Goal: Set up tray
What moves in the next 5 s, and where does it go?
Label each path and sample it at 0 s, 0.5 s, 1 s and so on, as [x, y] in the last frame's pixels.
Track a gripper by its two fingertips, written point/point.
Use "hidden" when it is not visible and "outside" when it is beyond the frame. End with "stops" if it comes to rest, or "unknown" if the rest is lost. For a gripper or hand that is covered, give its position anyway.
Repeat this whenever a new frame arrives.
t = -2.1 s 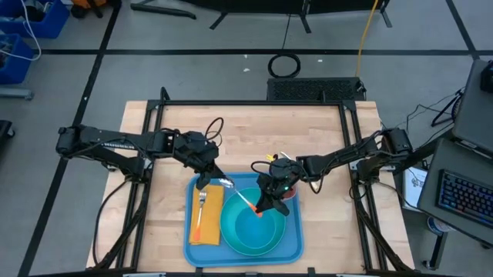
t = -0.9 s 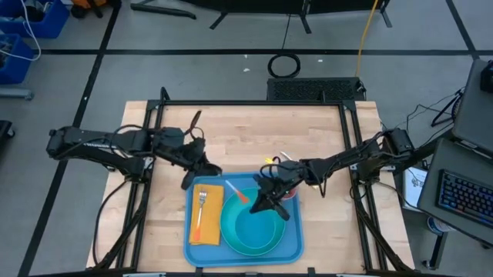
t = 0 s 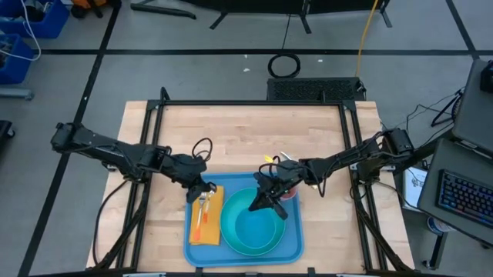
robot's left gripper: [210, 190]/[210, 190] [209, 197]/[209, 197] [209, 196]/[209, 197] [207, 200]/[208, 200] [210, 200]/[210, 200] [211, 197]/[211, 198] [209, 197]/[209, 197] [208, 195]/[210, 197] [211, 192]/[212, 194] [224, 187]/[225, 188] [228, 183]/[228, 184]
robot's right gripper: [249, 210]/[249, 210] [249, 210]/[249, 210] [249, 210]/[249, 210] [250, 210]/[250, 210] [250, 210]/[250, 210] [250, 210]/[250, 210] [250, 210]/[250, 210] [250, 210]/[250, 210] [250, 210]/[250, 210] [256, 198]/[256, 198] [290, 166]/[290, 166]

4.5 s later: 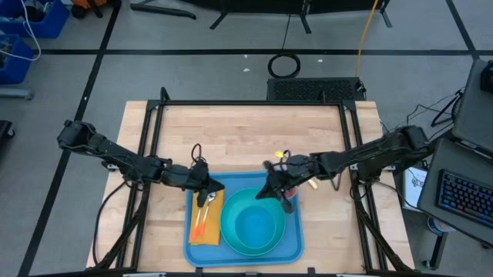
knife with cream handle: [299, 170] [299, 170] [299, 170] [299, 170] [299, 170] [298, 170] [296, 171] [297, 166] [297, 152] [285, 155] [284, 170]
robot's left gripper: [224, 187]/[225, 188] [228, 183]/[228, 184] [228, 185]/[228, 186] [228, 185]/[228, 186] [228, 184]/[228, 186] [228, 184]/[228, 186] [228, 184]/[228, 186] [228, 184]/[228, 186] [228, 184]/[228, 186] [228, 184]/[228, 186] [228, 177]/[228, 179]
robot's right gripper: [256, 198]/[256, 198] [290, 166]/[290, 166] [306, 161]/[311, 154] [307, 173]/[311, 167] [304, 180]/[309, 174] [307, 181]/[311, 176] [309, 179]/[310, 178] [305, 171]/[306, 169] [302, 157]/[304, 155] [290, 163]/[290, 161] [291, 182]/[290, 179]

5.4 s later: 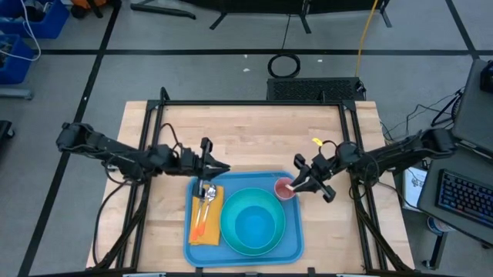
knife with cream handle: [283, 182] [278, 192] [272, 201] [269, 201] [266, 198] [265, 196] [263, 197] [256, 191] [237, 187] [219, 192] [213, 205]
robot's left gripper: [230, 167]/[230, 170] [233, 173]/[231, 182] [248, 182]/[242, 196] [248, 182]/[242, 196] [248, 183]/[243, 197] [248, 185]/[244, 194] [246, 190]/[246, 190] [245, 184]/[245, 184] [230, 168]/[230, 168] [221, 171]/[221, 171] [217, 182]/[217, 182]
robot's right gripper: [292, 189]/[290, 187] [288, 199]/[286, 197] [278, 205]/[276, 204] [277, 204]/[275, 202] [272, 200]/[270, 198] stops

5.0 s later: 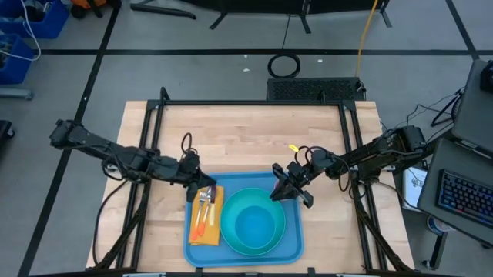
knife with cream handle: [213, 205] [211, 210] [210, 214] [210, 215] [210, 216] [210, 216] [209, 216] [209, 215] [212, 215] stops
robot's left gripper: [217, 182]/[217, 182] [215, 189]/[215, 189] [214, 190]/[214, 190] [214, 192]/[214, 192] [215, 192]/[215, 192] [222, 192]/[222, 192] [223, 191]/[223, 191] [223, 189]/[223, 190] [226, 189]/[227, 190] [226, 193]/[226, 193] [221, 205]/[221, 205]

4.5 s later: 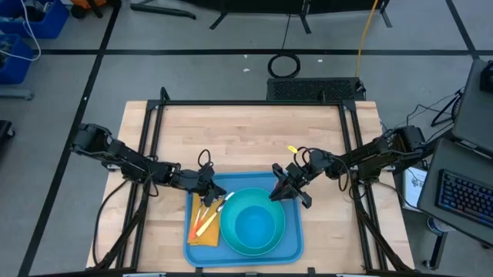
robot's left gripper: [226, 193]/[226, 193] [221, 205]/[221, 205] [213, 208]/[214, 208] [211, 219]/[212, 219] [211, 217]/[214, 221] [209, 215]/[214, 221] [211, 218]/[215, 224] [211, 217]/[215, 223] [212, 219]/[213, 220] [214, 220]/[215, 221] [217, 219]/[218, 219]

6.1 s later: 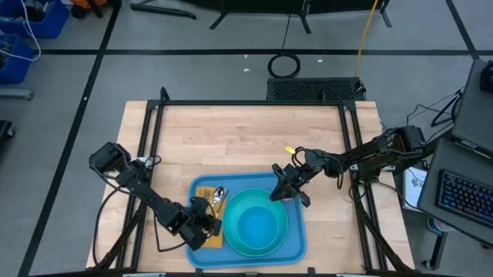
robot's left gripper: [213, 220]/[216, 221] [214, 221]/[217, 223] [214, 223]/[216, 224] [206, 225]/[209, 226] [204, 225]/[204, 225] [202, 229]/[202, 229] [202, 232]/[202, 232] [205, 235]/[205, 235] [209, 229]/[209, 229] [222, 201]/[222, 202] [213, 199]/[213, 200]
robot's right gripper: [271, 200]/[269, 198] [271, 200]/[269, 198] [271, 200]/[269, 198] [271, 200]/[269, 198] [271, 200]/[269, 198] [271, 200]/[269, 198] [271, 200]/[269, 198] [271, 200]/[269, 198] [271, 200]/[269, 199] [269, 199]/[268, 197] [250, 179]/[249, 177]

